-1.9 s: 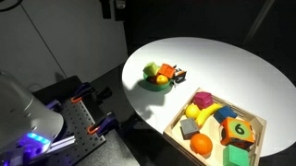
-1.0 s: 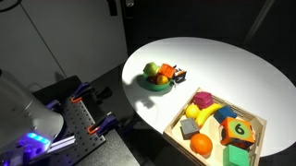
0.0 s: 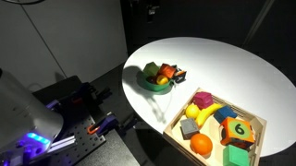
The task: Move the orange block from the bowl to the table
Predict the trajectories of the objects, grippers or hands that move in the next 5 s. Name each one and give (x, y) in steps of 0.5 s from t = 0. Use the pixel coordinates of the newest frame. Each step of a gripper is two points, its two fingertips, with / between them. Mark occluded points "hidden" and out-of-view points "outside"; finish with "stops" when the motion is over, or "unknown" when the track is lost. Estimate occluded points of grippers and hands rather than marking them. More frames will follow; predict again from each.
gripper: (148, 23)/(135, 17) (151, 22)/(139, 17) (153, 25)/(140, 19) (166, 35)/(154, 27) (170, 44)/(159, 36) (174, 51)/(163, 43) (175, 62)/(165, 53) (173, 67)/(164, 58) (171, 68)/(162, 59) (171, 70)/(162, 61) (171, 72)/(162, 63)

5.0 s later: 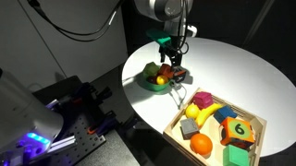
orange block: (167, 71) (167, 72) (168, 65) (169, 58) (177, 52) (185, 50) (191, 56) (194, 63) (188, 79) (183, 90) (183, 90)
gripper: (171, 72)/(162, 63) (170, 73)/(164, 66) (169, 68)/(164, 63) (171, 59)/(166, 54) (179, 52)/(173, 48) (188, 50)/(183, 45) (195, 55)/(189, 50) (196, 64)/(191, 58) (197, 69)/(189, 62) (198, 68)/(189, 59) (196, 58)/(186, 49)

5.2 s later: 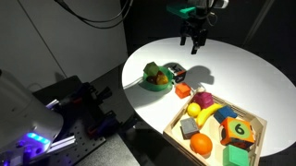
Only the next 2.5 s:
gripper: (193, 54)/(183, 46) (185, 49)/(173, 41) (178, 44)/(166, 37) (171, 35)/(158, 28) (168, 19)/(154, 13) (159, 8)/(144, 3)

